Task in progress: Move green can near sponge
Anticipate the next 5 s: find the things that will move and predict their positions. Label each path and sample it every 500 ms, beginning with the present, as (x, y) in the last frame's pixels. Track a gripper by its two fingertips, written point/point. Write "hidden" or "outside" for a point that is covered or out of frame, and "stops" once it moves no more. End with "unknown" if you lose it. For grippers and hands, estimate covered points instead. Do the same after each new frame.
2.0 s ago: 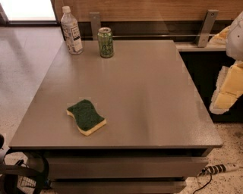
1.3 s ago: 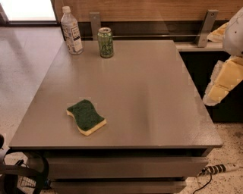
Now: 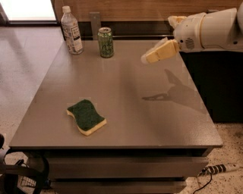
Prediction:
robot gripper with yellow fingers: (143, 60)/(169, 19) (132, 48)/(161, 10) (126, 44)/(155, 9) (117, 39)/(144, 10) (105, 39)/(130, 15) (95, 40)/(119, 22) (90, 47)/(114, 32) (90, 45)/(109, 33) (91, 43)/(103, 35) (91, 42)/(98, 36) (91, 41)/(98, 35)

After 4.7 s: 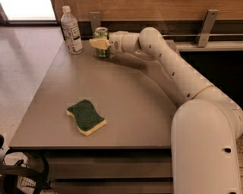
green soda can: (102, 42) (103, 41) (109, 38) (117, 35) (125, 31) (123, 41) (122, 51) (121, 62) (122, 73) (123, 84) (123, 89)
robot gripper with yellow fingers: (90, 42)/(97, 36) (92, 40)/(98, 34) (97, 38)/(103, 31) (104, 35)/(111, 27) (111, 32)/(118, 23) (110, 43)/(117, 32) (109, 55)/(115, 41) (108, 67)/(114, 51) (108, 77)/(114, 62) (109, 88)/(115, 72) (109, 93)/(116, 77)

